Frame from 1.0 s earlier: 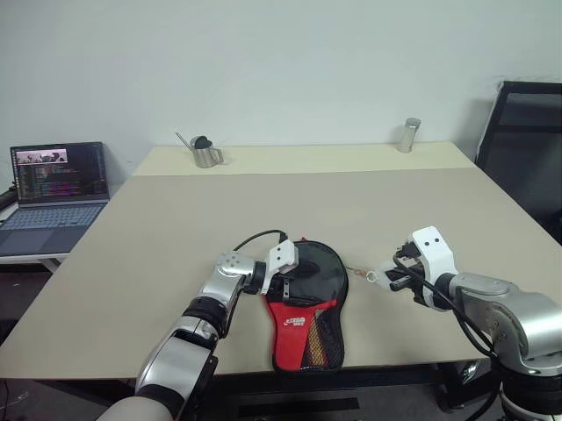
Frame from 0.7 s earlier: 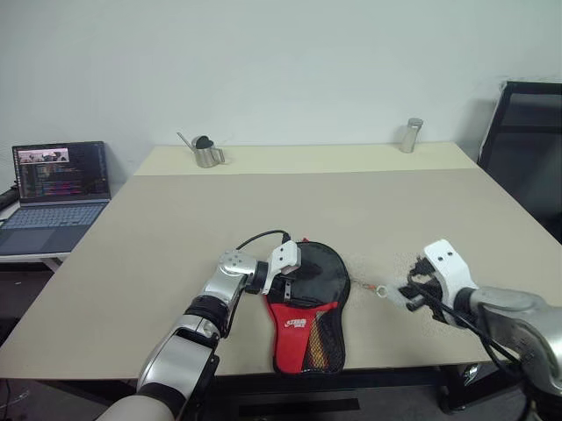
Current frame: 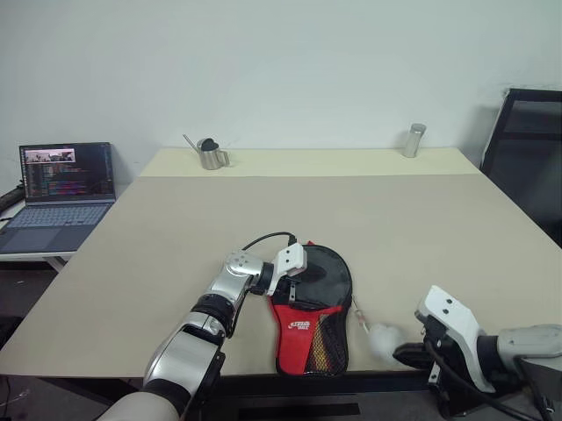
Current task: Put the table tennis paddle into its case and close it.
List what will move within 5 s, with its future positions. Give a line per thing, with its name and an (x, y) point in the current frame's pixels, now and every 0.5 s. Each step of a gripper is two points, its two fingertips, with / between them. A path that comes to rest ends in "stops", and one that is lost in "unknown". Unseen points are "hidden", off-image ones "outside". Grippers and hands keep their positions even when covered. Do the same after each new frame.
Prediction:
red and black paddle case: (312, 309) (313, 309) (314, 310) (315, 310) (312, 314) (308, 318) (312, 320) stops
white pom-pom zipper pull: (382, 339) (382, 339) (385, 336) (388, 332) (386, 331) (382, 328) (394, 360) (393, 397) (376, 419) (367, 415) (348, 409)
left gripper: (324, 275)/(326, 306) (325, 275)/(327, 307) (327, 276)/(328, 307) (328, 276)/(329, 308) (328, 278)/(326, 310) (328, 281)/(325, 315) (332, 283)/(329, 318) (335, 287)/(331, 319) (335, 288)/(332, 319) (333, 287)/(332, 319) (329, 285)/(331, 317)
right gripper: (397, 348)/(392, 355) (395, 338)/(388, 354) (393, 323)/(383, 349) (391, 309)/(378, 343) (388, 318)/(378, 345) (386, 325)/(383, 336) (402, 357)/(397, 375) (401, 397)/(395, 418) outside (378, 354)/(370, 379) (380, 266)/(363, 299)

